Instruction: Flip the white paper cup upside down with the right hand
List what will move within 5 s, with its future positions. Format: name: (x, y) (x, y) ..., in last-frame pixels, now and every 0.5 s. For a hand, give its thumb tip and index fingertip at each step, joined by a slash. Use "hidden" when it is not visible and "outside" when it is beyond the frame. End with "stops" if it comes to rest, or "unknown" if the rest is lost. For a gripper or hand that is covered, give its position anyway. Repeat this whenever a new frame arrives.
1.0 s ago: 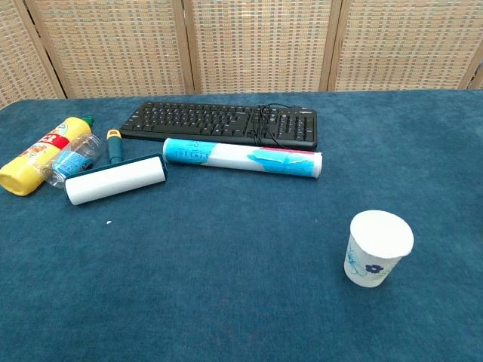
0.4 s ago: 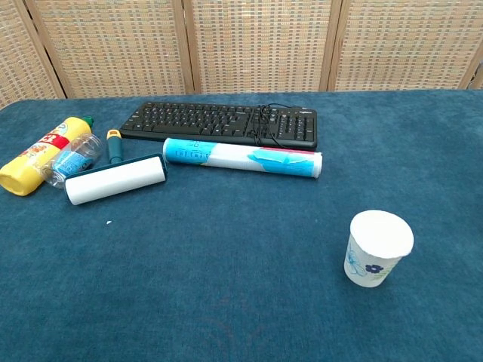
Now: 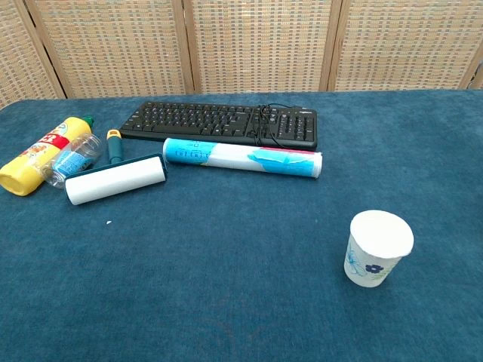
white paper cup with flowers: (377, 248) (377, 248) (377, 248) (377, 248) (377, 248) (374, 235) (349, 210) (313, 187) (340, 197) (352, 212) (358, 233)
right robot hand: outside outside (454, 271)/(396, 182) (414, 269)/(365, 191) (403, 277)/(359, 208) (389, 259)/(358, 205) (358, 228)/(340, 180) (317, 200)/(311, 156) (346, 209)/(335, 173) (366, 219)/(343, 161) (339, 253)/(320, 195)

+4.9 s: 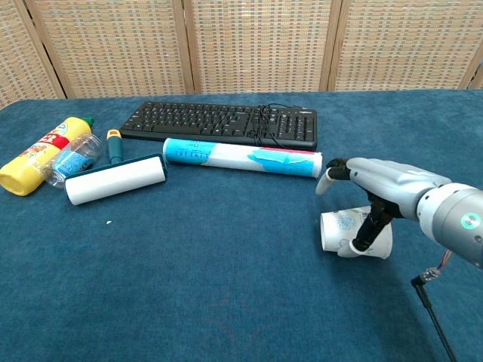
white paper cup with flowers: (357, 232) (360, 234) (359, 233) (361, 231) (361, 228) (360, 225) (351, 216) (330, 193) (322, 181) (331, 194) (348, 203)
right robot hand: (339, 253)/(318, 192) (339, 252)/(328, 204) (334, 257)/(322, 212) (333, 256)/(320, 211) (334, 253)/(319, 204) (334, 246)/(325, 197) (328, 233)/(323, 193) (308, 199)/(309, 164) (302, 181)/(307, 150) (315, 193)/(320, 162) (347, 202)/(348, 157)

